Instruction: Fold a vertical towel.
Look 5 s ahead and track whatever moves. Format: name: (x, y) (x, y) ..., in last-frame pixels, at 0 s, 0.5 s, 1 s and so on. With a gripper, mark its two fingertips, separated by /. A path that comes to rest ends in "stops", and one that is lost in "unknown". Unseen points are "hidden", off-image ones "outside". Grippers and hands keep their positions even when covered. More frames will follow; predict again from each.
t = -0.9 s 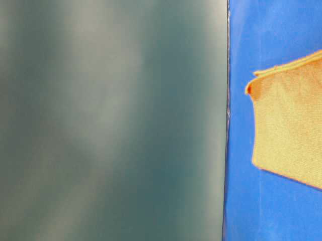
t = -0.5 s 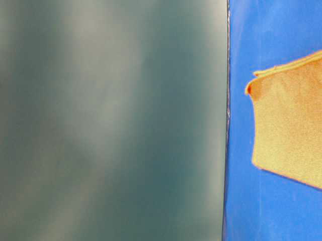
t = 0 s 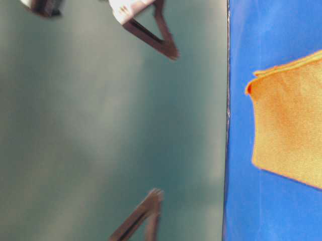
orange towel: (291, 121) (291, 121) (290, 121) (289, 121) (288, 121) (282, 120) (267, 118) (263, 118) (285, 114) (296, 112) (300, 110)
left gripper: (155, 190)/(162, 192) (227, 159)/(231, 162) (235, 158)/(239, 161) (243, 157)/(246, 159) (251, 155)/(254, 158) (234, 152)/(237, 155) (204, 154)/(207, 157) (202, 161)/(207, 164) (269, 168)/(274, 171) (302, 169)/(306, 173) (317, 169)/(321, 171)
right gripper: (174, 59)/(178, 56) (238, 85)/(241, 82) (245, 84)/(248, 81) (252, 83)/(255, 80) (259, 81)/(262, 78) (238, 84)/(241, 81) (200, 86)/(203, 83) (207, 80)/(211, 77) (248, 69)/(252, 65) (281, 61)/(286, 57) (308, 56)/(313, 51)

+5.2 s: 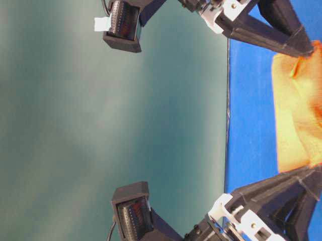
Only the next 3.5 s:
left gripper: (316, 168)/(321, 170) (258, 170)/(278, 181) (162, 197)/(174, 209) outside outside outside outside outside
right gripper: (308, 56)/(313, 51) (263, 56)/(279, 46) (169, 40)/(179, 31) outside outside outside outside outside

